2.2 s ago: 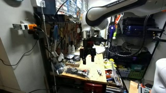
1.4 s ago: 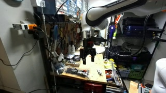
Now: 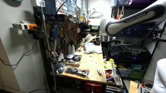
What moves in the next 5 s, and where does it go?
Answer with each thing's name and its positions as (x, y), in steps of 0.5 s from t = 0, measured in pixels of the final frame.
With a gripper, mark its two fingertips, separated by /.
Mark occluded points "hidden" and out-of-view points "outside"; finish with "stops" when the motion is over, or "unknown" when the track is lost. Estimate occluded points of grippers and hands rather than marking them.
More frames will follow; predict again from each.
gripper: (104, 56)/(108, 60) (108, 60)/(112, 64) (109, 60)/(112, 64) (107, 60)/(110, 65) (104, 63)/(107, 67) (101, 65)/(103, 69) (99, 65)/(102, 69) (98, 66)/(101, 70) (98, 66)/(100, 70) stops

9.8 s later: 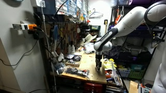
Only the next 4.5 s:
gripper: (97, 67)/(99, 70) (97, 66)/(99, 69) (97, 66)/(99, 69) (97, 66)/(100, 69) (97, 67)/(99, 69) (97, 67)/(99, 69) (97, 65)/(99, 68) (97, 61)/(99, 65) (103, 57)/(102, 61) (108, 52)/(106, 56)

